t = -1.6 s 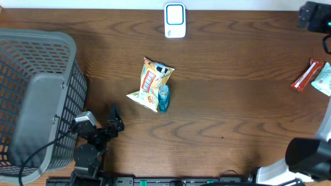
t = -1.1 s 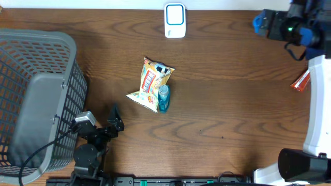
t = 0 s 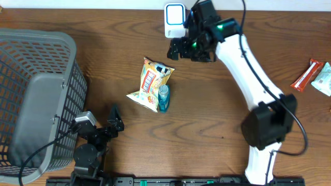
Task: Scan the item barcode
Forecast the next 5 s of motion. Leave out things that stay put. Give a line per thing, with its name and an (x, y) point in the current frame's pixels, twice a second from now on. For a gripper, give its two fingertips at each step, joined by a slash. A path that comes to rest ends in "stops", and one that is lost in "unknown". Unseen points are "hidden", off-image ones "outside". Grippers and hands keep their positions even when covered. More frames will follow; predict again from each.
yellow snack bag: (151, 85) (150, 84) (148, 85) (144, 86) stops
robot's right gripper: (168, 56)/(190, 59) (163, 70)/(180, 76) (160, 77)/(160, 77) (178, 64)/(178, 64) (179, 60)/(201, 58) (182, 72)/(203, 62) (180, 95)/(182, 70) (157, 96)/(158, 71) (158, 87)/(162, 65) (174, 72)/(198, 54) (153, 81)/(182, 85)

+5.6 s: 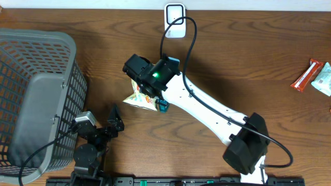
blue mouthwash bottle: (164, 98) (164, 98) (174, 98) (185, 98) (199, 86) stops
robot's right gripper: (152, 86)/(178, 94) (148, 91)/(171, 95) (158, 92)/(165, 94) (183, 92)/(188, 95) (203, 81)/(205, 88) (203, 76)/(207, 90) (202, 74)/(208, 91) (203, 70)/(210, 89) (202, 54)/(227, 73) (203, 78)/(228, 65) (220, 81)/(240, 76)

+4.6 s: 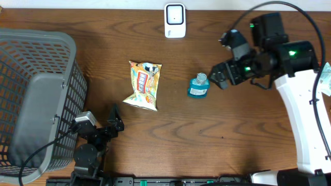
robot's right gripper: (208, 77)/(232, 65) (218, 83)/(238, 78) (217, 74)/(235, 66) (213, 89)/(222, 67) (200, 89)/(208, 66) (191, 86)/(199, 66) (184, 85)/(192, 68) (186, 77)/(189, 72) (190, 73)/(194, 71) (203, 65)/(205, 64) (208, 68)/(211, 65)

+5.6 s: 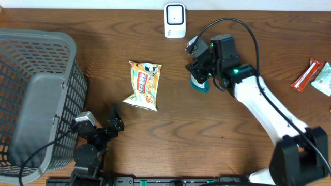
blue mouthwash bottle: (200, 80) (198, 78) (198, 78) (198, 78) (199, 76) (196, 68) (192, 60) (192, 60) (192, 60) (192, 61) (195, 68)
robot's right gripper: (187, 65)/(192, 61) (186, 66)/(195, 59) (181, 69)/(200, 55) (191, 65)/(215, 51) (187, 75)/(206, 64) (192, 66)/(194, 65) (184, 73)/(204, 63) (187, 58)/(210, 47) (184, 61)/(206, 51) (182, 53)/(201, 45) (186, 56)/(191, 54)

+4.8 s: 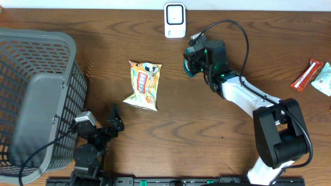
blue mouthwash bottle: (192, 62) (199, 77) (192, 92) (190, 78) (195, 40) (185, 17) (230, 23) (284, 36) (311, 51) (320, 56) (320, 56)
robot's right gripper: (187, 53)/(191, 51) (195, 67)/(200, 66) (192, 84)/(192, 82) (185, 73)/(188, 69) (186, 28)/(192, 25) (177, 3)/outside (194, 9)/(198, 6) (288, 29)/(294, 26) (319, 50)/outside (313, 34)/outside (317, 8)/outside

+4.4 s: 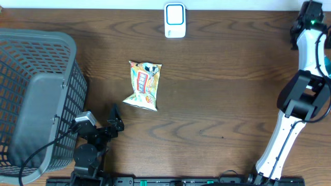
yellow snack bag: (144, 86) (144, 86) (144, 86) (144, 86) (144, 86) (144, 86) (144, 86) (144, 86) (150, 87) (167, 90) (175, 85)
robot's right gripper: (309, 43)/outside (323, 7)/outside (297, 15)/(329, 20) (285, 11)/(318, 16) (277, 10)/(310, 18) (232, 36)/(258, 42) (184, 54)/(207, 54) (134, 74)/(157, 70) (145, 90)/(151, 89) (168, 93)/(168, 93) (173, 85)/(173, 85)

